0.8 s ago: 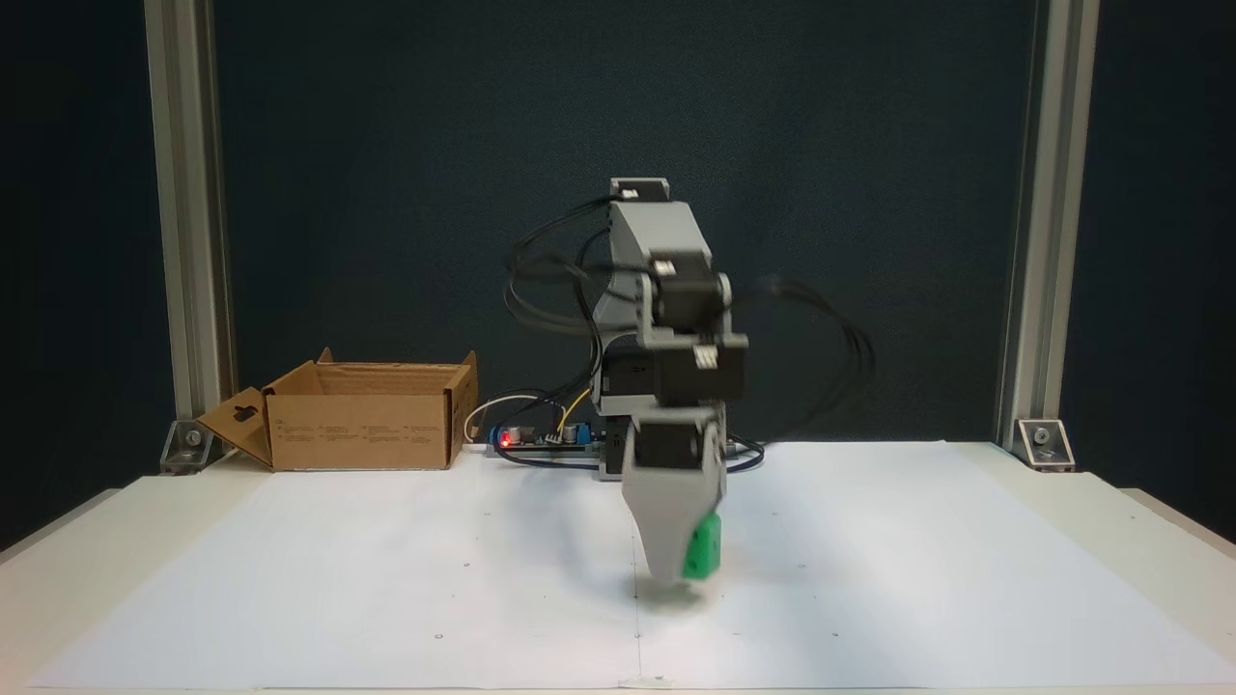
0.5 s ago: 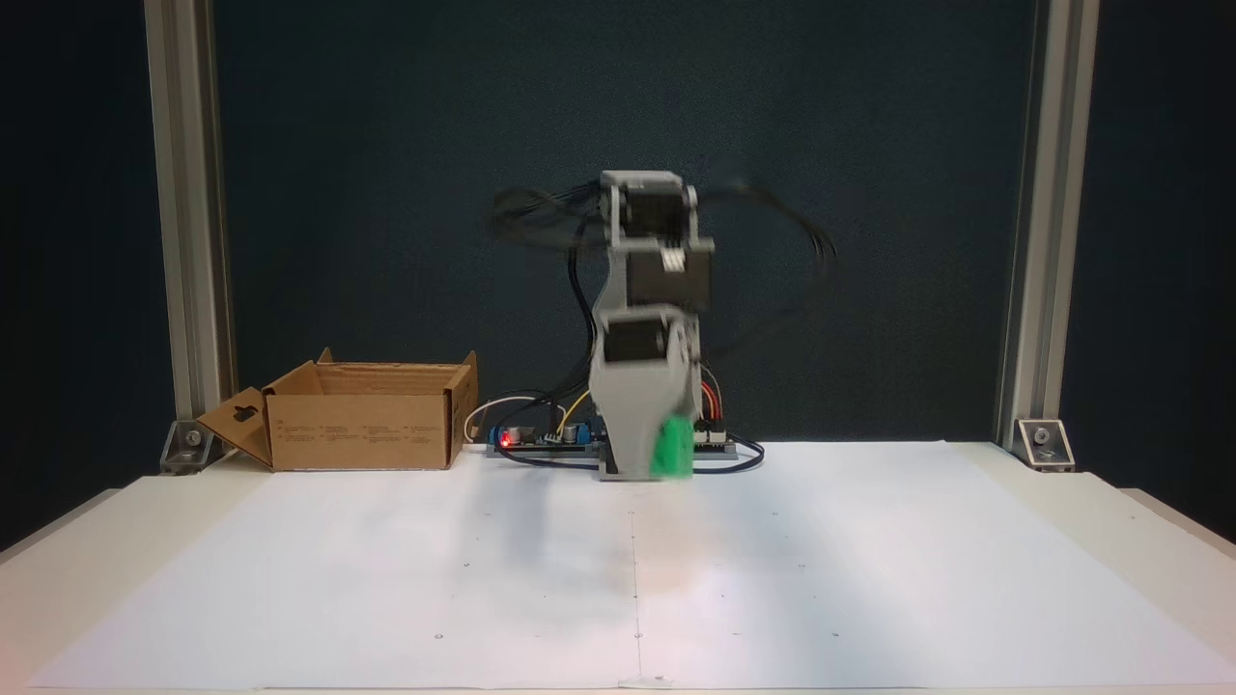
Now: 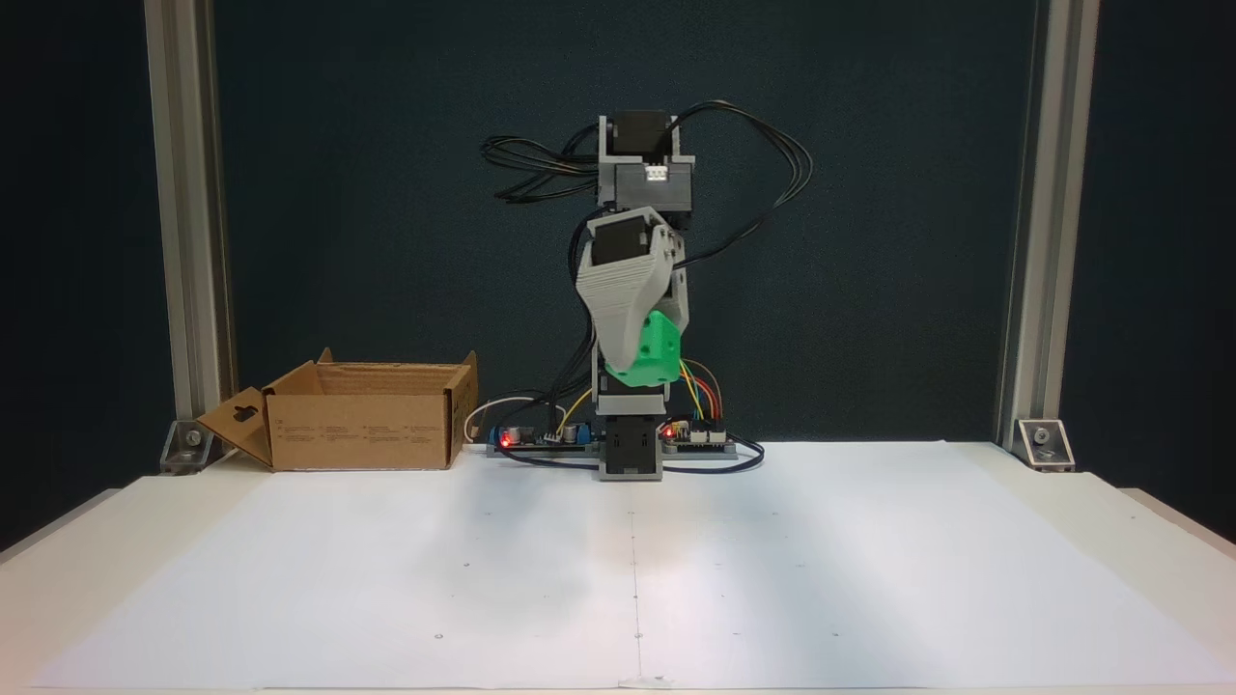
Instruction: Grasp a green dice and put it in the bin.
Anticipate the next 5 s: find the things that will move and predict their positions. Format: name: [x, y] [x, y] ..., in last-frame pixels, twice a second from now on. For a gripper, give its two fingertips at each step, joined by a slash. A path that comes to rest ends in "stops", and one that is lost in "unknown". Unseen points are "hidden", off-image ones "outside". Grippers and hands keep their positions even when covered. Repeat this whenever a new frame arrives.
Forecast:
green dice: [643, 349] [616, 349] [620, 359] [620, 359] [548, 355] [414, 333] [310, 313] [356, 321] [400, 332] hidden hidden
gripper: [634, 372]/[654, 382] [601, 371]/[625, 382] [604, 382]/[628, 391] [604, 382]/[628, 391] [519, 376]/[552, 389] [266, 356]/[303, 378] [272, 306]/[300, 329] [353, 334]/[382, 346] [371, 338]/[400, 349] [327, 314]/[381, 339] [223, 242]/[286, 305]

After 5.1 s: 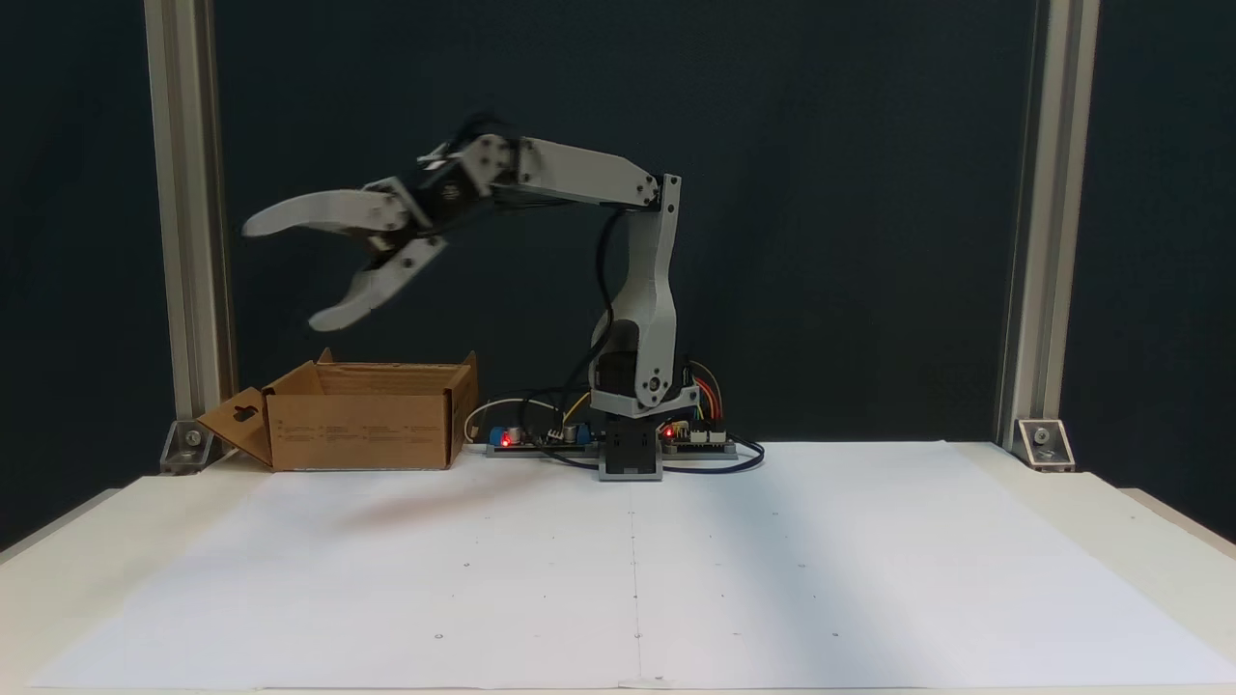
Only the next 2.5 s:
gripper: [242, 228]/[305, 300] [567, 166]/[590, 265] [599, 168]/[617, 262] [606, 321]/[622, 397] [607, 379]/[622, 451] [601, 337]/[615, 415]

